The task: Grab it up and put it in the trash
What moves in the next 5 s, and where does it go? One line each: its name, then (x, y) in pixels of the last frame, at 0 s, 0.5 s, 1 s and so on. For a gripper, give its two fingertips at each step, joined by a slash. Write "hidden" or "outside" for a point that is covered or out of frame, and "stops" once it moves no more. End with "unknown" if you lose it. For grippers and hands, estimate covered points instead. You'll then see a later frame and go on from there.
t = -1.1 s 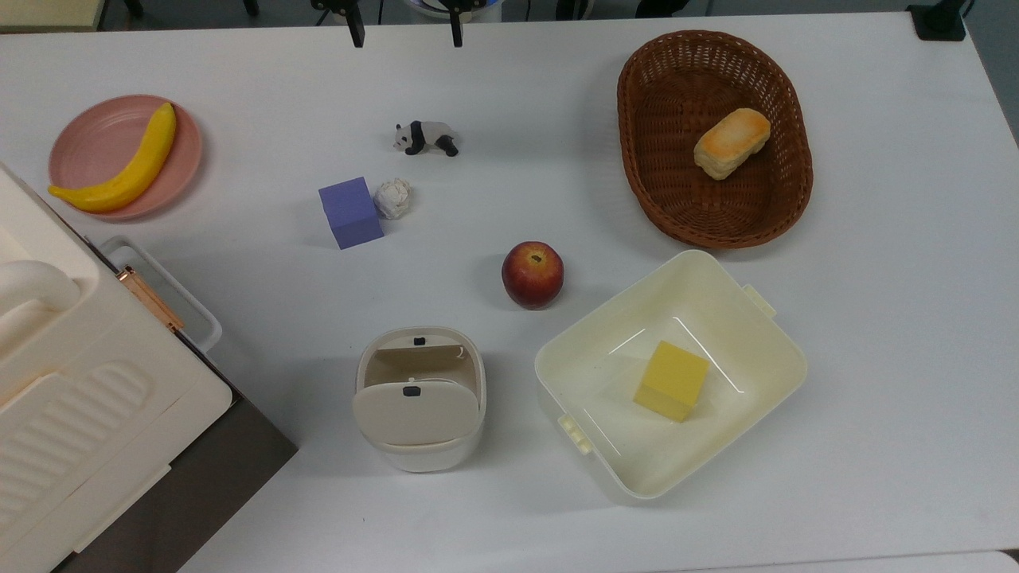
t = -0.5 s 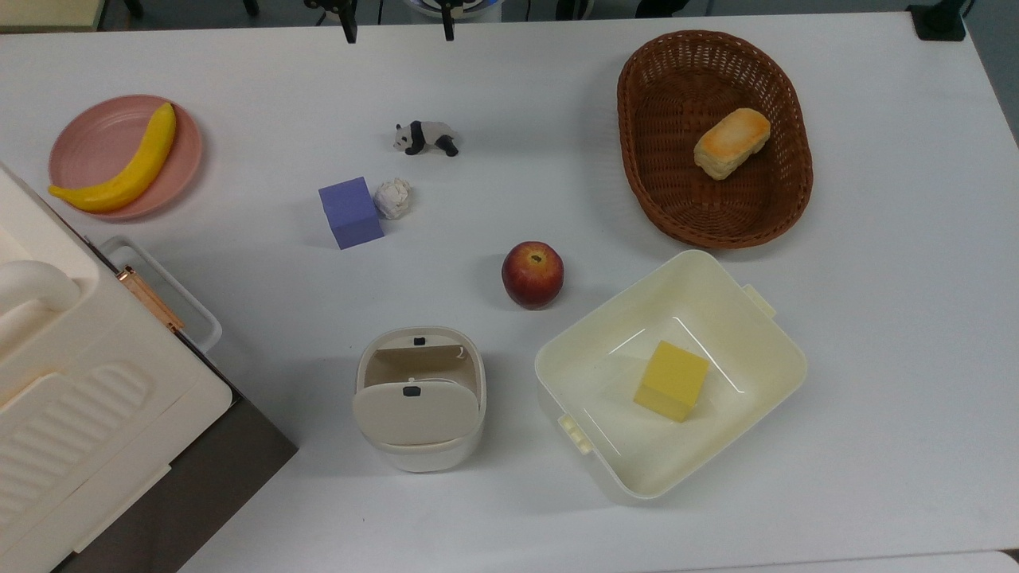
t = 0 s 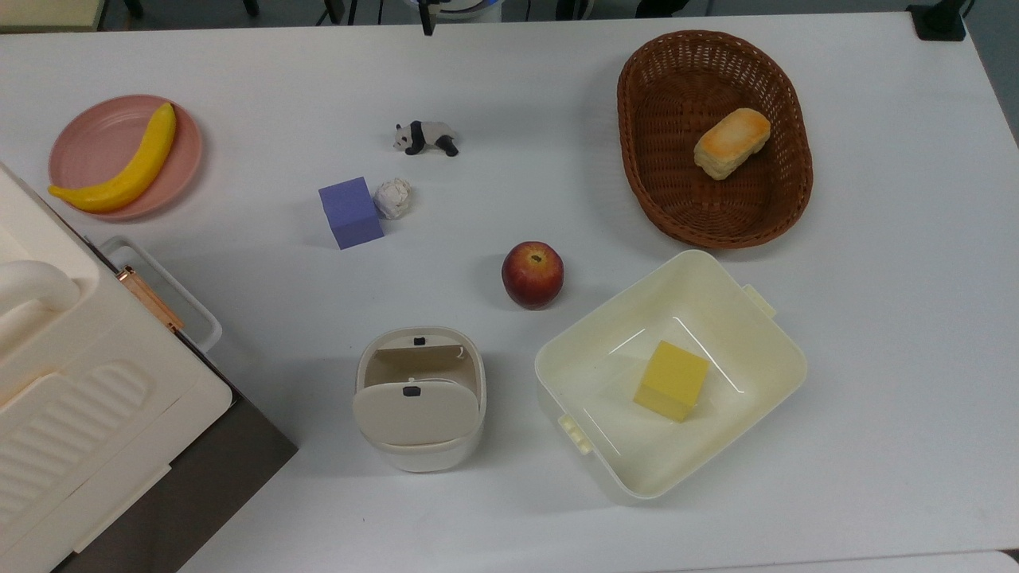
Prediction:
crumpled white paper ball: (393, 199) (393, 199) (393, 199) (393, 199) (393, 199) (393, 199) (392, 199) (387, 201) (388, 202) (424, 211) (427, 241)
gripper: (344, 24)/(427, 33) (349, 39)/(410, 71) (359, 103)/(414, 141) (369, 140)/(421, 179) (366, 168)/(417, 205) (367, 174)/(418, 209) (366, 177)/(417, 212) (377, 196)/(406, 215) (385, 202)/(398, 211) (424, 216)/(434, 220) (435, 233)/(446, 238)

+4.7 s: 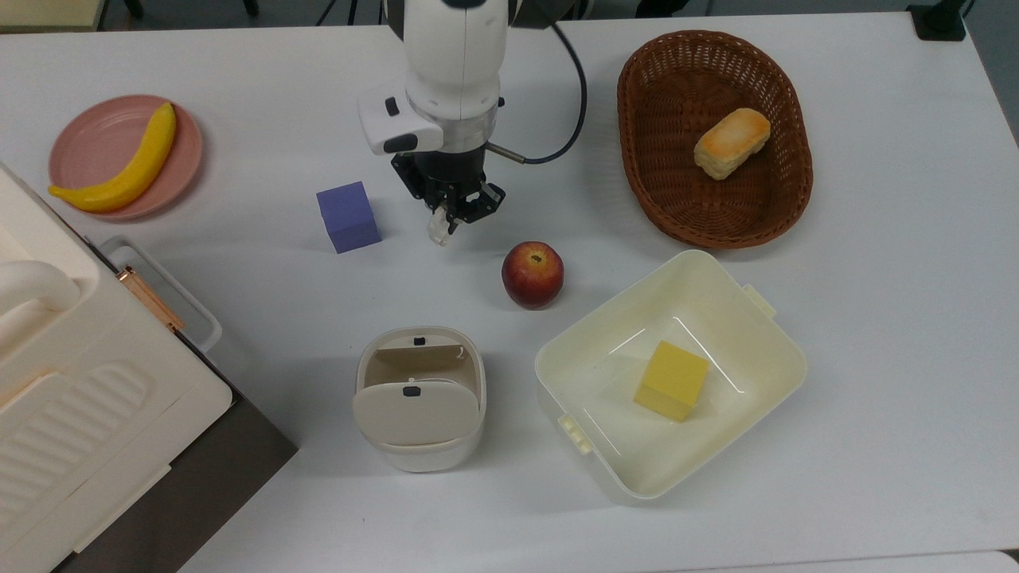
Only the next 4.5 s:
crumpled white paper ball: (439, 223) (416, 257) (395, 290) (399, 324) (404, 355) (405, 376) (406, 385) stops
gripper: (441, 226)/(452, 231) (413, 234)/(424, 239) (398, 294)/(411, 299) (400, 348)/(413, 351) (395, 359)/(425, 366) (371, 343)/(451, 362) (360, 257)/(447, 277) (383, 51)/(471, 61) (394, 41)/(480, 41) (389, 44)/(475, 44)

